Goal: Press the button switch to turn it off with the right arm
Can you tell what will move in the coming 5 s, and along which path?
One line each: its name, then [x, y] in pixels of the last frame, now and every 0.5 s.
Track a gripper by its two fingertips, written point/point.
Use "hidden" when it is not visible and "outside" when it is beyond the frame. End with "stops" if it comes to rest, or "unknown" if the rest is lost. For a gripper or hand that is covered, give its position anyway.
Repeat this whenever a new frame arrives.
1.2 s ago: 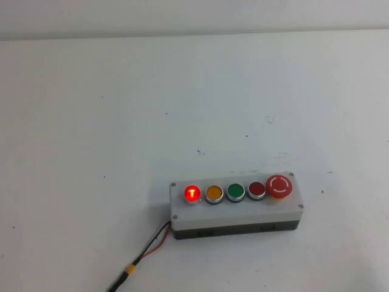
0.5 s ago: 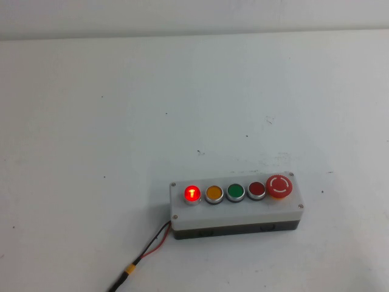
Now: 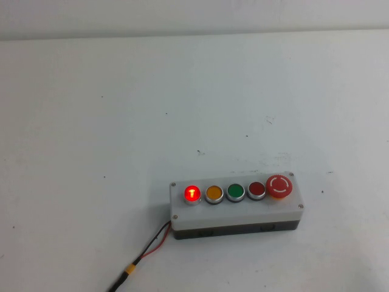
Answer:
robot's right gripper: outside outside outside [322, 178]/[322, 178] [187, 188]/[187, 188] [192, 186]/[192, 186] [194, 188]/[194, 188] [190, 191]/[190, 191] [191, 165]/[191, 165] [286, 161]/[286, 161] [378, 249]/[378, 249]

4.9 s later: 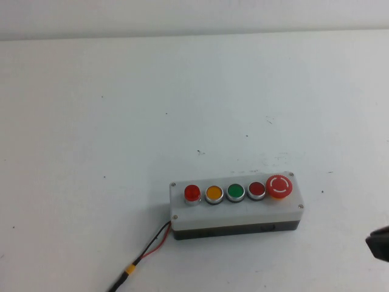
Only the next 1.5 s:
robot's right gripper: [374, 238]/[375, 238] [374, 218]/[374, 218] outside outside

